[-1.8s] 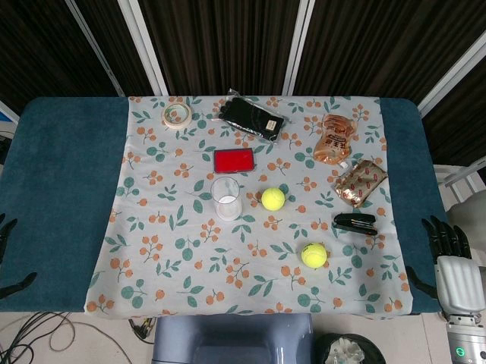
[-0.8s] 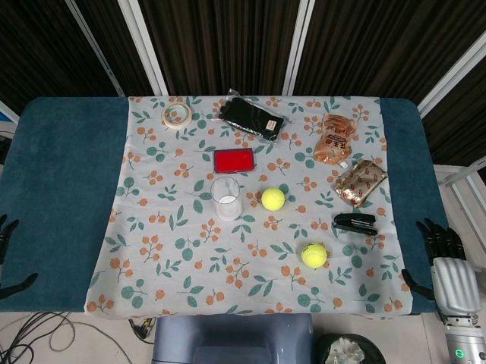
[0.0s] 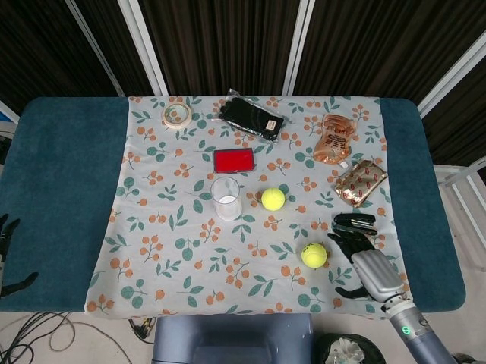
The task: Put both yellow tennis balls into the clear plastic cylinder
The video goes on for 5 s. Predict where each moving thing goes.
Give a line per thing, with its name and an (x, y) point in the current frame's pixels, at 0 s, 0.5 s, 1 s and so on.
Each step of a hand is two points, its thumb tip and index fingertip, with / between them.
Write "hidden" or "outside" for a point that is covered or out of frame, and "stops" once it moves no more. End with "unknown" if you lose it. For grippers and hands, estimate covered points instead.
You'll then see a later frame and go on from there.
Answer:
yellow tennis ball: (314, 256) (314, 256) (314, 256) (314, 256) (313, 244) (307, 206) (277, 179) (245, 184) (231, 188) (226, 187) (229, 202)
right robot hand: (336, 289)/(327, 234) (318, 283)/(308, 233) (304, 276)/(293, 233) (306, 269)/(297, 235) (304, 254)/(301, 229) (297, 217)/(296, 194) (267, 192)/(266, 169) (236, 197)/(233, 174) (223, 201)/(220, 177) (217, 198)/(213, 169) (228, 195)/(222, 152)

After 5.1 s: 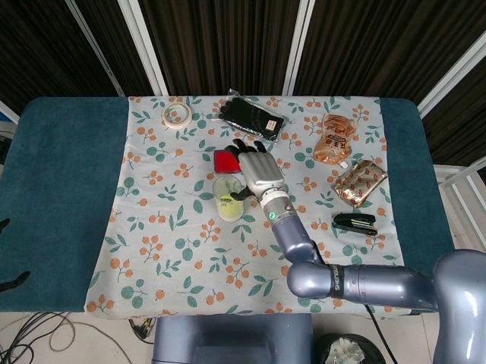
yellow tennis ball: hidden hidden (273, 199) (273, 199) (273, 199) (272, 197) (272, 192) (262, 165) (244, 165) (227, 182) (228, 194)
right robot hand: (231, 194)/(225, 149) (264, 204)/(259, 161) (284, 215)/(280, 175) (277, 220)/(273, 183) (269, 212)/(265, 182) (269, 210)/(265, 184) (268, 205)/(264, 182) (258, 179)/(255, 155) (239, 180)/(235, 153) (224, 197)/(217, 170) (225, 207)/(217, 165)

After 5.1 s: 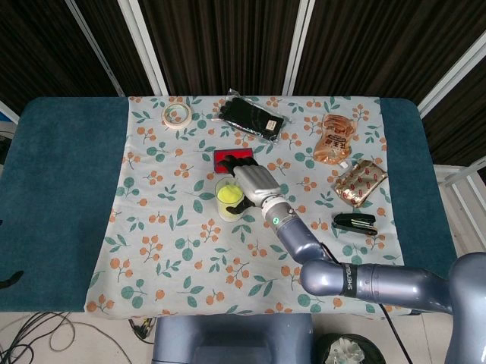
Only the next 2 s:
right robot hand: (226, 209)/(218, 163) (265, 196)/(258, 148) (329, 211)/(322, 161) (391, 252)/(389, 203) (394, 274)/(394, 226)

